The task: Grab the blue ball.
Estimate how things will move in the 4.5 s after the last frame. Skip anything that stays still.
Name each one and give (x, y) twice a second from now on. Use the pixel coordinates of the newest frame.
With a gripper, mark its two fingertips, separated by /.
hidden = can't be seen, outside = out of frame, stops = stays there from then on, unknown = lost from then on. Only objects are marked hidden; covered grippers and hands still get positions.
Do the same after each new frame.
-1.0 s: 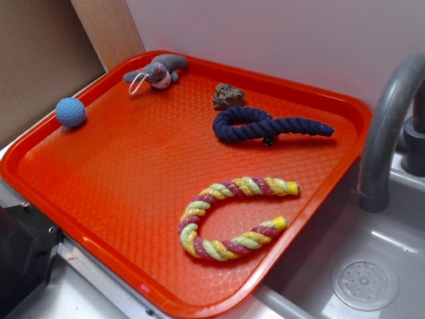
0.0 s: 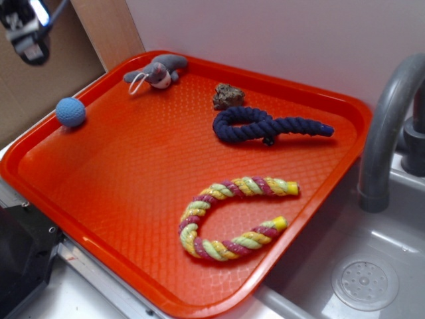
blue ball: (70, 112) (70, 112) (72, 113) (77, 113) (84, 110) (86, 109) (85, 110) (70, 104) (24, 64) (36, 39)
robot's right gripper: (41, 17)/(45, 46) (55, 69)/(44, 101) (57, 86)/(43, 118) (75, 98)/(61, 130) (91, 100)/(77, 132) (91, 106)/(80, 132) (87, 109)/(79, 129) (79, 105)/(73, 122) (24, 46)/(36, 62) (26, 21)/(44, 33)

